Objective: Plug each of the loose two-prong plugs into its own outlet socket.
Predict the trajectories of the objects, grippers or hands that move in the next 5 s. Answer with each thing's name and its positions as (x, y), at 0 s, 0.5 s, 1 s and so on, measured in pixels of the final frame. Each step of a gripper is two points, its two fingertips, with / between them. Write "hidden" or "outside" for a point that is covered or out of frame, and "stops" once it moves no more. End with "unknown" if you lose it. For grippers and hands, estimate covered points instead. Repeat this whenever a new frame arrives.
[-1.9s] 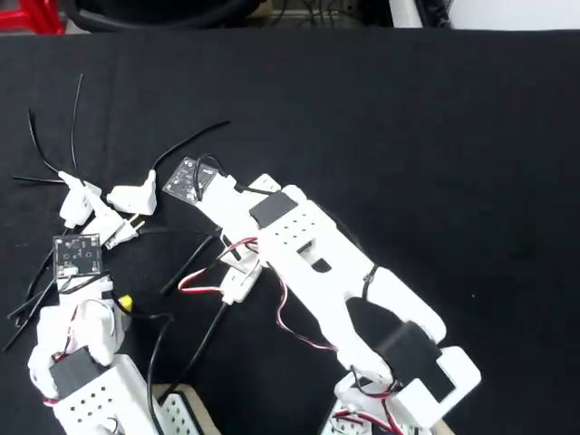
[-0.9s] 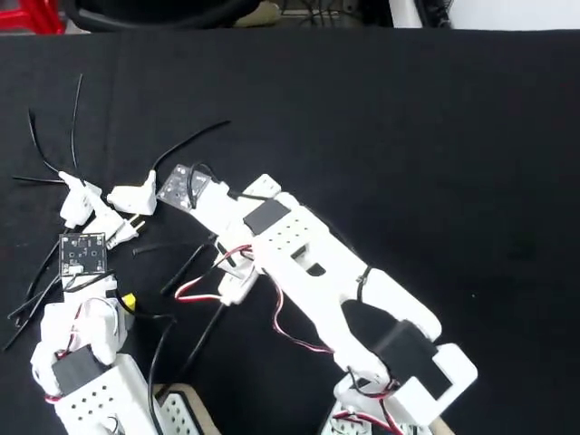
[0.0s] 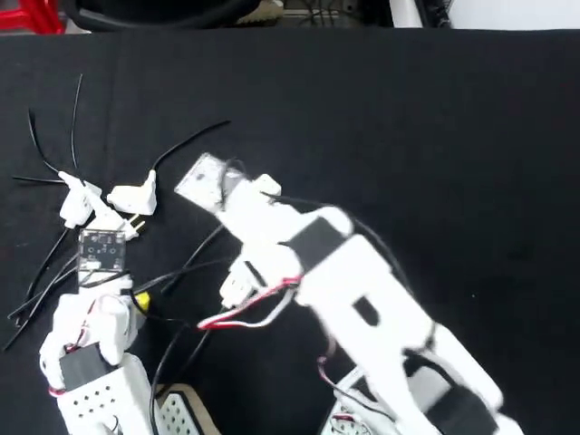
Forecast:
white outlet socket with black cord: (238, 285) (244, 283) (250, 282) (255, 279) (250, 250) hidden hidden (111, 168) (113, 168) hidden (113, 169)
white two-prong plug with black cord: hidden hidden (272, 278) (278, 297) (269, 267) (210, 229) (157, 190) (141, 169) (139, 163) hidden (140, 162)
left gripper: (120, 292)/(145, 295) (184, 286)/(203, 294) (237, 282)/(251, 295) (242, 280)/(255, 293) (234, 254)/(247, 265) (177, 214)/(192, 220) (121, 187)/(138, 189) (96, 188)/(127, 192) (58, 206)/(99, 207) (138, 182)/(177, 192) (215, 188)/(246, 209)
right gripper: (246, 256)/(266, 237) (316, 221)/(338, 211) (372, 194)/(396, 189) (372, 193)/(396, 189) (372, 190)/(396, 186) (372, 189)/(396, 185) (372, 189)/(396, 185) (372, 189)/(396, 185) (372, 189)/(396, 185) (372, 189)/(396, 185) (388, 191)/(412, 188)

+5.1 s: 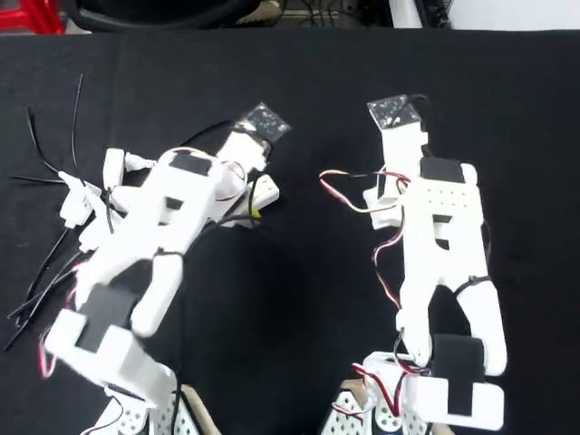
white outlet socket with black cord: (256, 195) (261, 193) (266, 191) (259, 198) hidden (231, 256) stops
left gripper: (228, 191)/(258, 214) (239, 191)/(262, 211) (249, 190)/(266, 208) (236, 202)/(251, 218) (208, 236)/(224, 254) (192, 255)/(218, 276) (134, 254)/(178, 264) (80, 256)/(117, 251) (91, 219)/(129, 216) (103, 189)/(140, 189) (85, 181)/(121, 176)
right gripper: (392, 191)/(416, 188) (392, 191)/(416, 188) (392, 191)/(416, 188) (392, 191)/(416, 188) (392, 191)/(416, 188) (391, 191)/(414, 188) (386, 191)/(410, 188) (384, 190)/(408, 186) (384, 185)/(407, 181) (382, 183)/(405, 179) (377, 184)/(401, 180)

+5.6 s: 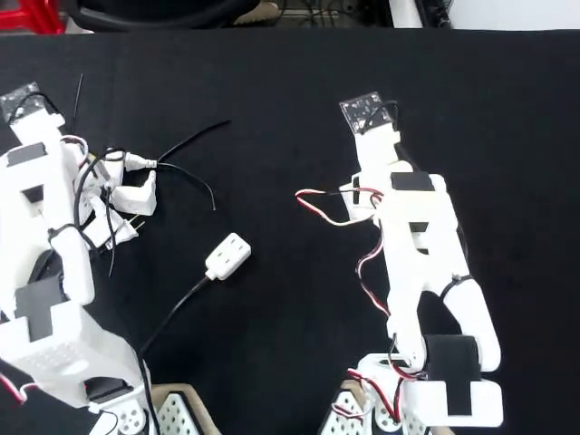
white socket with inserted plug: (101, 227) hidden hidden hidden hidden hidden hidden hidden hidden (95, 209) (95, 209)
left gripper: (64, 172)/(97, 160) (83, 210)/(116, 207) (101, 249)/(136, 254) (110, 254)/(145, 258) (99, 224)/(134, 224) (94, 207)/(126, 204) (104, 212)/(140, 209) (102, 222)/(137, 220) (87, 228)/(120, 223) (72, 234)/(102, 226) (63, 237)/(93, 227)
right gripper: (372, 185)/(395, 180) (372, 185)/(395, 180) (372, 185)/(395, 180) (372, 185)/(395, 180) (372, 185)/(395, 180) (372, 185)/(395, 180) (372, 185)/(395, 180) (371, 185)/(395, 180) (371, 185)/(395, 180) (371, 185)/(394, 180) (322, 194)/(342, 183)

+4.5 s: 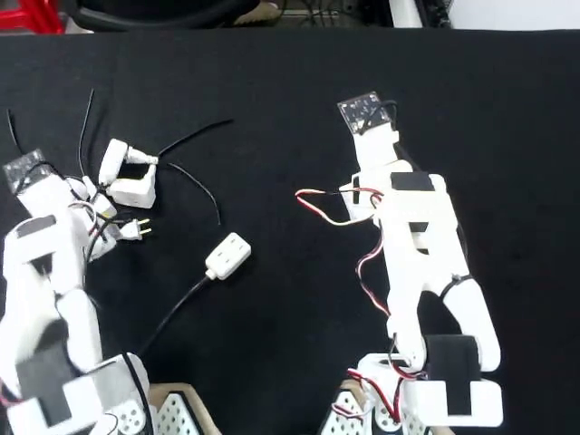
left gripper: (72, 234)/(102, 226) (63, 237)/(93, 227) (54, 240)/(84, 229) (2, 310)/(24, 294) (3, 321)/(24, 307) (5, 324)/(29, 311) (5, 324)/(29, 311) (5, 324)/(29, 311) (7, 323)/(30, 311) (12, 321)/(36, 309) (18, 318)/(41, 307)
right gripper: (371, 185)/(394, 180) (322, 194)/(342, 183) (273, 203)/(290, 185) (183, 213)/(190, 189) (136, 236)/(137, 210) (127, 240)/(126, 215) (130, 233)/(128, 218) (132, 229)/(130, 215) (136, 223)/(135, 210) (148, 207)/(149, 192) (159, 191)/(162, 175)

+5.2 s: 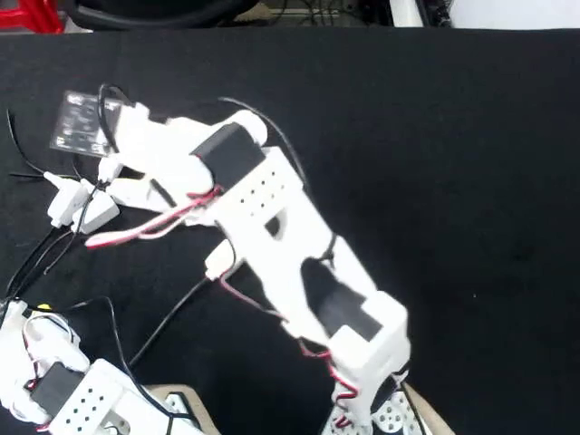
right gripper: (164, 185)/(168, 169) (205, 238)/(204, 224) (218, 244)/(216, 230) (214, 233)/(212, 220) (212, 233)/(211, 219) (208, 231)/(206, 217) (203, 232)/(201, 219) (223, 238)/(223, 224) (259, 242)/(261, 229) (295, 247)/(300, 235) (302, 221)/(308, 208)

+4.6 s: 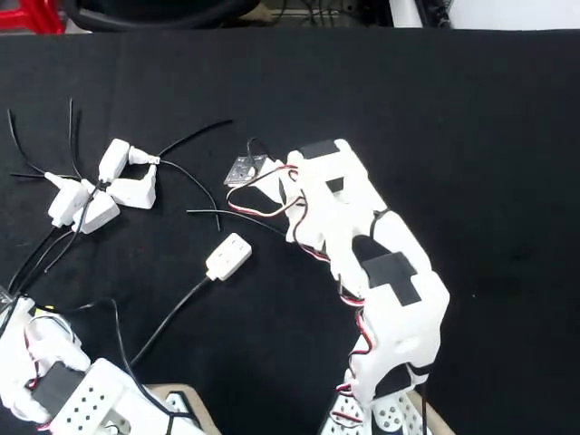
white two-prong plug with black cord: hidden hidden hidden hidden (236, 241) (236, 242) (246, 236) (246, 240) (239, 246) (238, 248) hidden
left gripper: (22, 317)/(45, 307) (22, 317)/(45, 307) (32, 308)/(57, 298) (86, 260)/(115, 249) (139, 212)/(172, 201) (179, 227)/(215, 232) (169, 218)/(207, 220) (178, 205)/(215, 205) (187, 209)/(222, 211) (171, 218)/(206, 219) (128, 233)/(161, 233)
right gripper: (302, 248)/(307, 236) (302, 214)/(308, 201) (296, 192)/(302, 178) (261, 218)/(269, 204) (226, 244)/(237, 230) (227, 244)/(237, 230) (236, 239)/(248, 224) (234, 244)/(247, 228) (228, 251)/(241, 234) stops

